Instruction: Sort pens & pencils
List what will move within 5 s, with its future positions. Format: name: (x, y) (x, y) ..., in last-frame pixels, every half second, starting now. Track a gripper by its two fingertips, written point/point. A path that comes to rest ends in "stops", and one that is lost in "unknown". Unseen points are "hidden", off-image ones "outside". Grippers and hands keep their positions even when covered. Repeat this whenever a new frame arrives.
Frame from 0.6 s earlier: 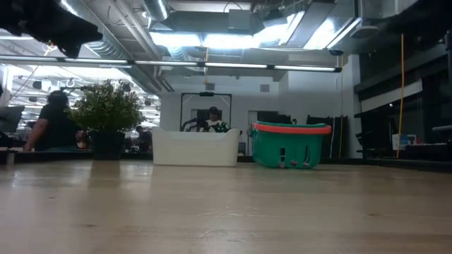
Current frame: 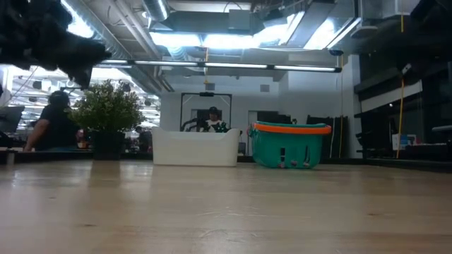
robot's left gripper: (110, 53)/(104, 47) (114, 62)/(109, 56) (111, 69)/(104, 66) (128, 82)/(126, 79) stops
robot's right gripper: (387, 43)/(382, 50) (370, 70)/(367, 74) (386, 71)/(379, 76) (366, 89)/(361, 91) (361, 91)/(357, 95) stops

